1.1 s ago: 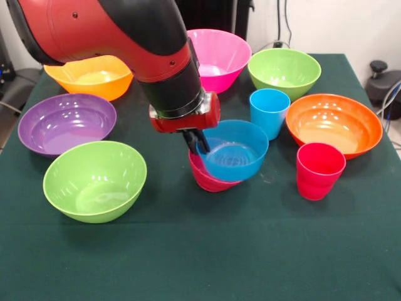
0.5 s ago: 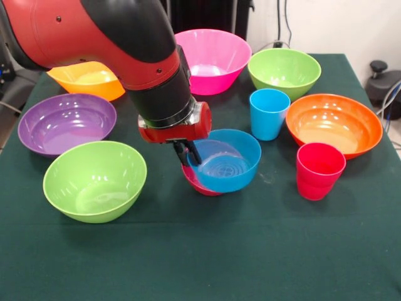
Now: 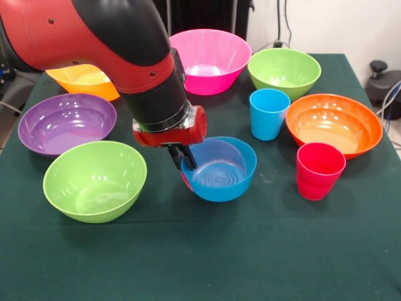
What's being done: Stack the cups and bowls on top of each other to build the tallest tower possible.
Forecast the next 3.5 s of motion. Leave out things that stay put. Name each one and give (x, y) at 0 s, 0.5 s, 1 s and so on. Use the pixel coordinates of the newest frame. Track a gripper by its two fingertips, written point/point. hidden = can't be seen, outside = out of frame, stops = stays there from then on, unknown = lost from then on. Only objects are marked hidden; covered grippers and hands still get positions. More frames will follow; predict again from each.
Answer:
translucent blue bowl: (219, 169) (217, 168) (218, 166) (216, 160) (212, 158) stops
gripper: (189, 169)/(189, 169) (187, 169)/(187, 169) (187, 168)/(187, 168) (187, 157)/(187, 157) (181, 156)/(181, 156) stops

